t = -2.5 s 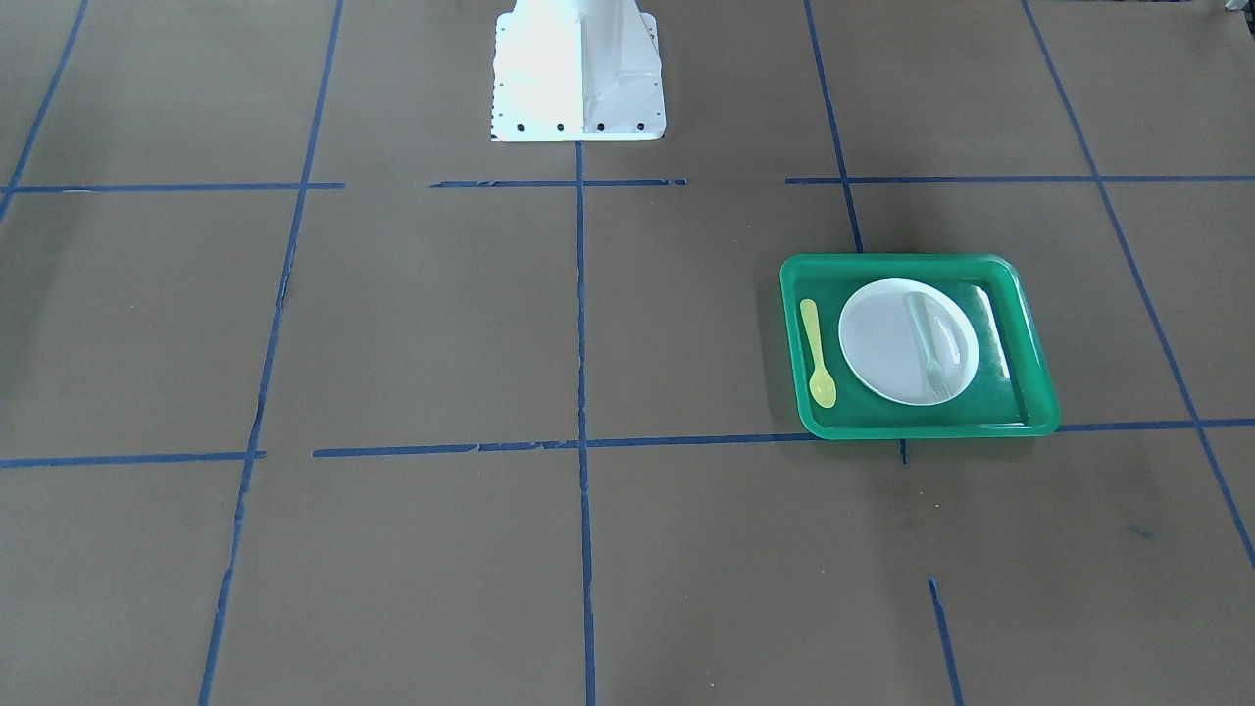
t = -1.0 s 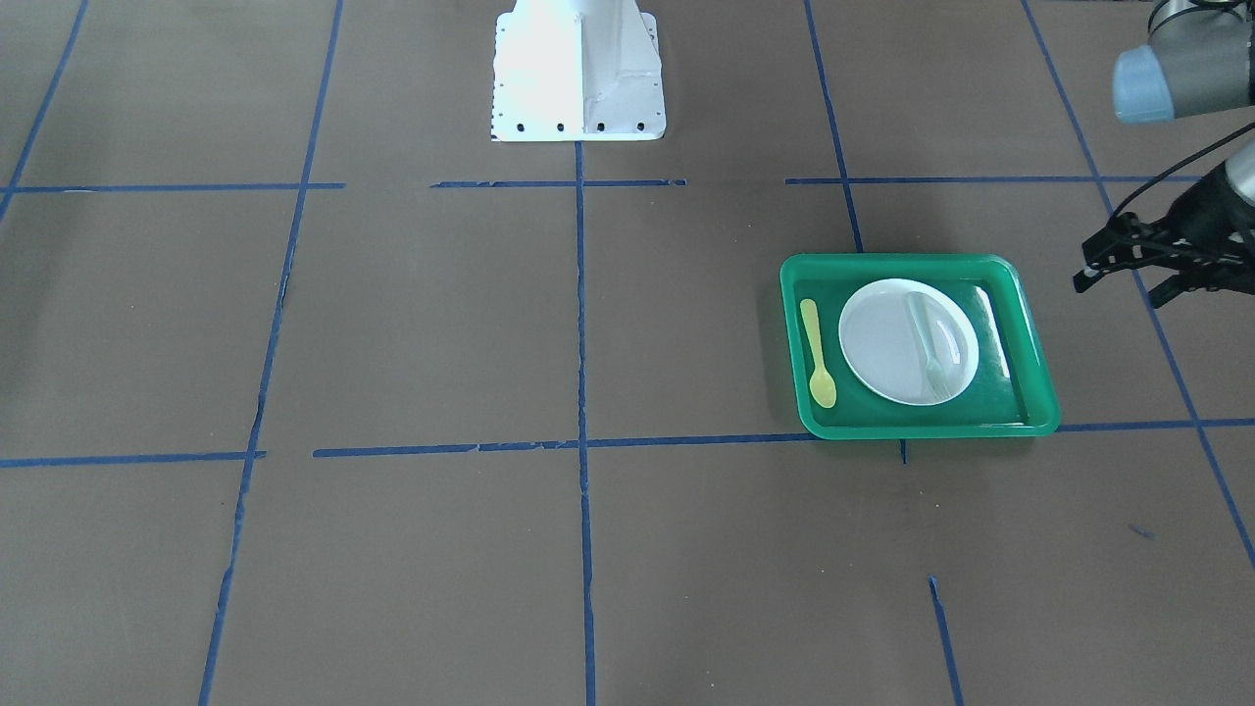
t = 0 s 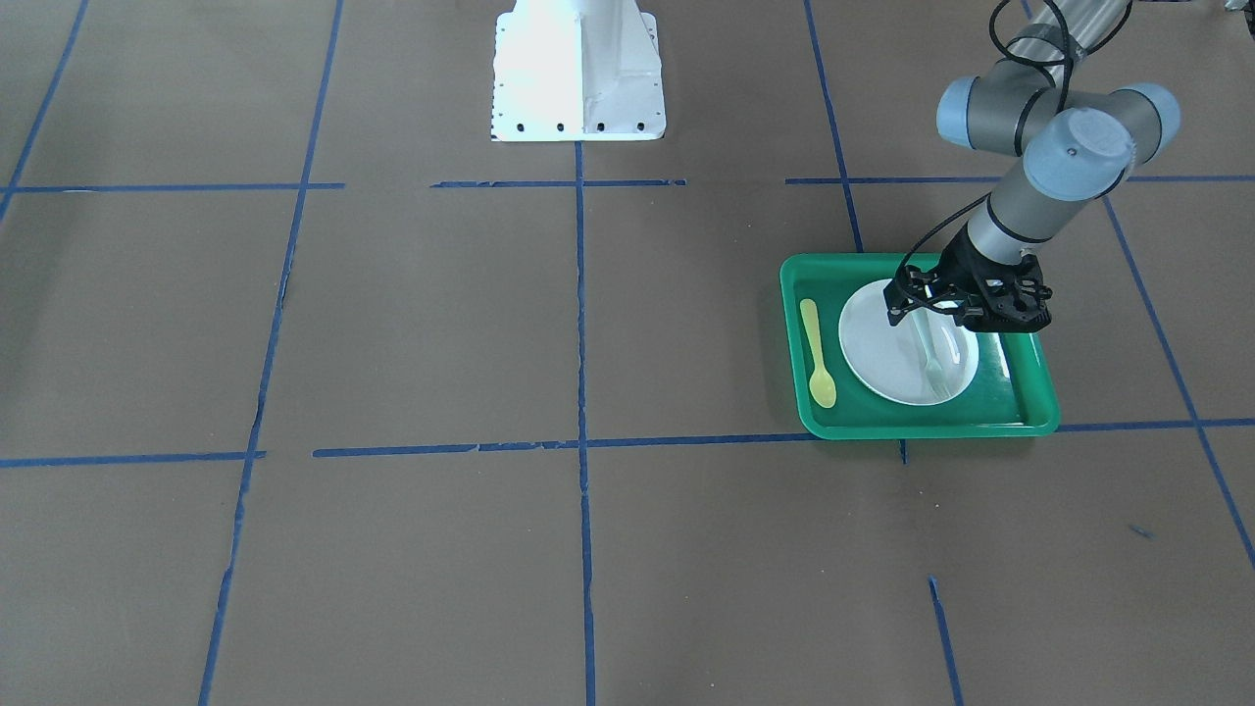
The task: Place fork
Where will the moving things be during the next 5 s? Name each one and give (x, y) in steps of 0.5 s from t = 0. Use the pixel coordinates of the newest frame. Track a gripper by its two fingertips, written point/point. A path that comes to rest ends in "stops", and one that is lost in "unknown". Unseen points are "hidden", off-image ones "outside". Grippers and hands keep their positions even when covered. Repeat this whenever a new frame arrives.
pale green plastic fork: (926, 341) (926, 341) (926, 341) (926, 341) (926, 341) (926, 341) (961, 340) (1007, 339) (1012, 344) (1011, 349) (1008, 354)
robot's left gripper: (952, 323)/(891, 320) (937, 336)/(884, 333) (936, 339)/(890, 337) (935, 340)/(896, 339) (932, 341)/(904, 341) (928, 342)/(909, 342) (938, 345)/(926, 345) (1003, 332)/(991, 331) (1009, 336)/(997, 336) (1008, 343)/(996, 343) (1002, 351)/(990, 351)

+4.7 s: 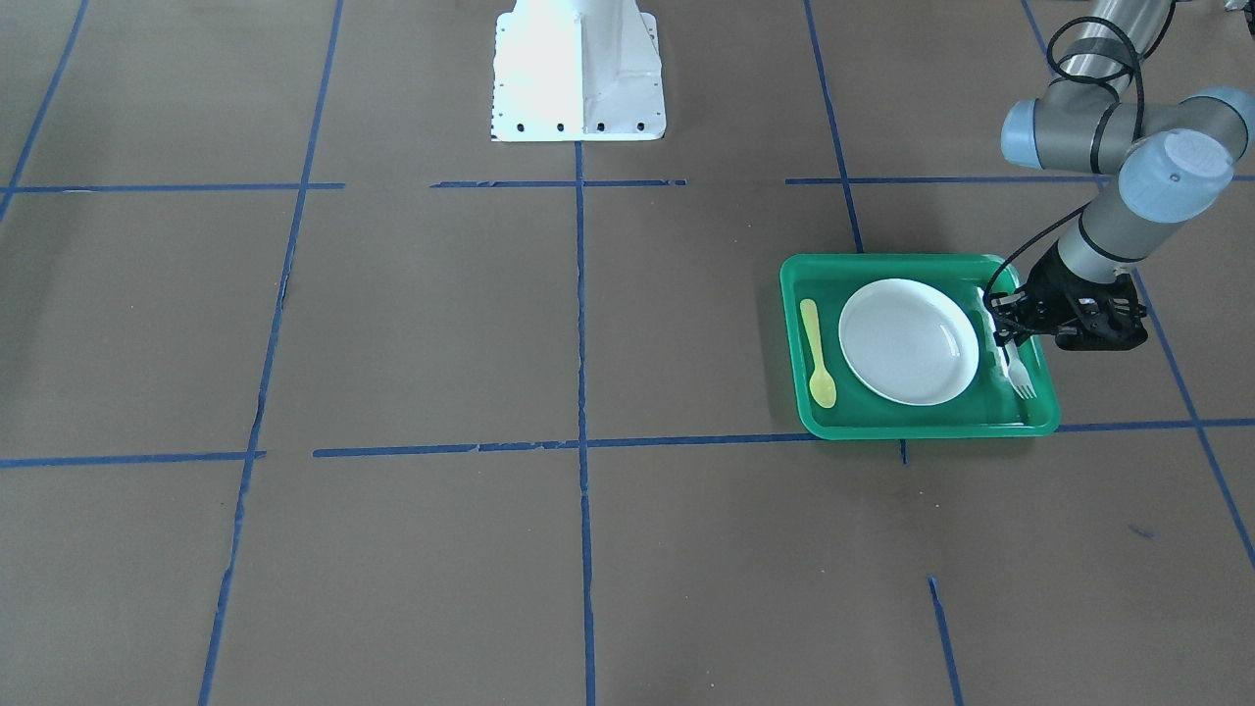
robot's left gripper: (1005, 345)/(993, 345) (1003, 351)/(989, 352) (1009, 349)/(976, 348) (1029, 339)/(995, 337) (1161, 321)/(1096, 315) outside outside outside outside outside outside

